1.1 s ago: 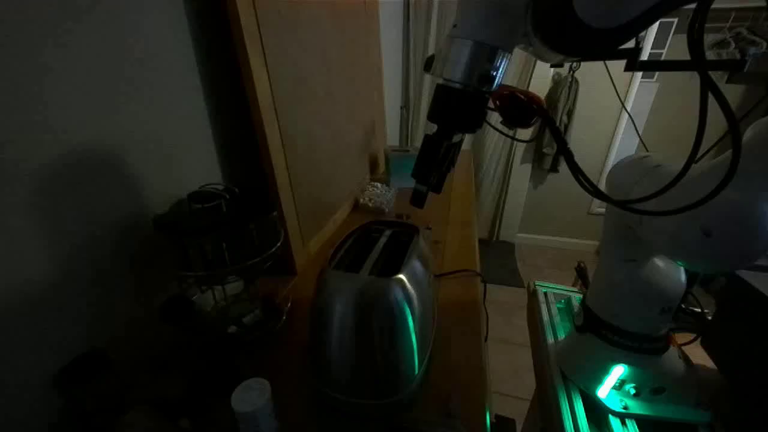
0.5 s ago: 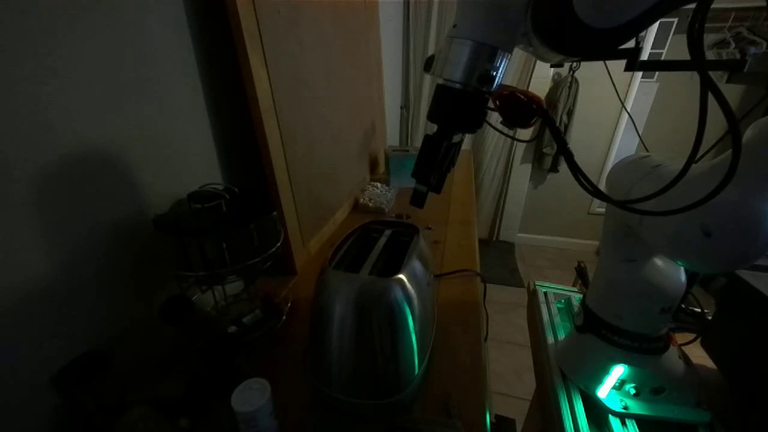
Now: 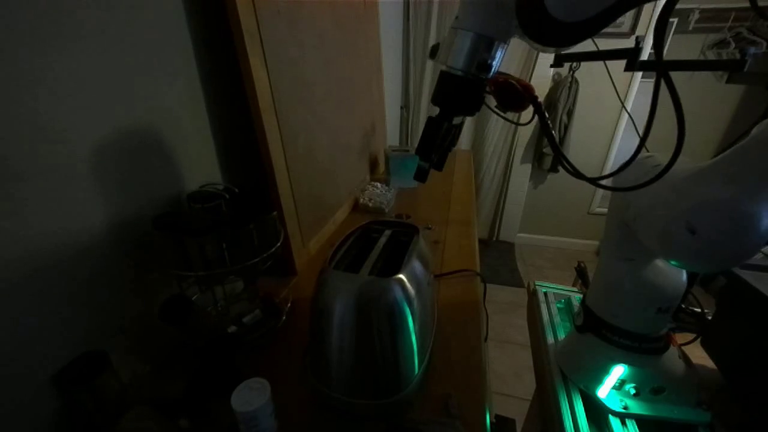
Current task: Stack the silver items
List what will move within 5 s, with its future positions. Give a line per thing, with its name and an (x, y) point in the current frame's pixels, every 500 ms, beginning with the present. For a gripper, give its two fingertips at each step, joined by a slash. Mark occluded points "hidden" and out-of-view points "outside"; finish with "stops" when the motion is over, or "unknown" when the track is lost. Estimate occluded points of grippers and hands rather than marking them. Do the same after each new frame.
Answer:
gripper: (436, 169)/(420, 180) (439, 176)/(434, 198) (435, 179)/(432, 202) (427, 197)/(434, 217) (415, 213)/(425, 233) (406, 222)/(414, 240) (406, 234)/(409, 241) (405, 235)/(409, 246) (406, 240)/(406, 241) (405, 236)/(405, 236) (407, 232)/(407, 232)

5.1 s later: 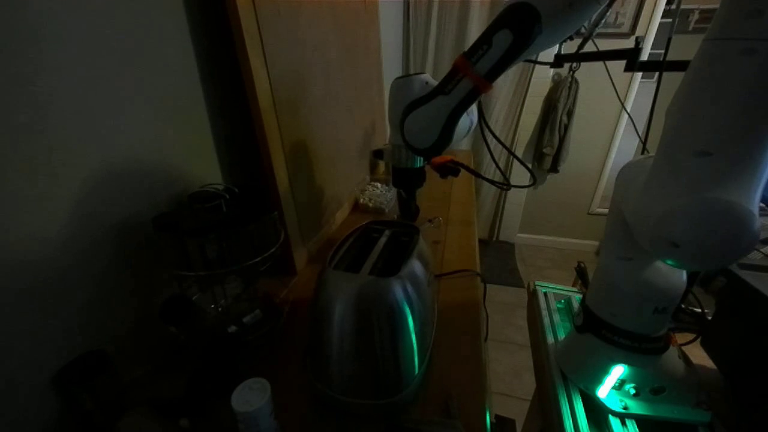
gripper: (407, 231)/(407, 232) (403, 227)/(404, 227) (398, 218)/(398, 218) (395, 214)/(395, 214) (394, 211)/(394, 212) (393, 212)/(392, 212) (391, 217)/(391, 217) (391, 218)/(387, 219) (396, 212)/(385, 216) (399, 200)/(392, 211) (400, 188)/(400, 202)

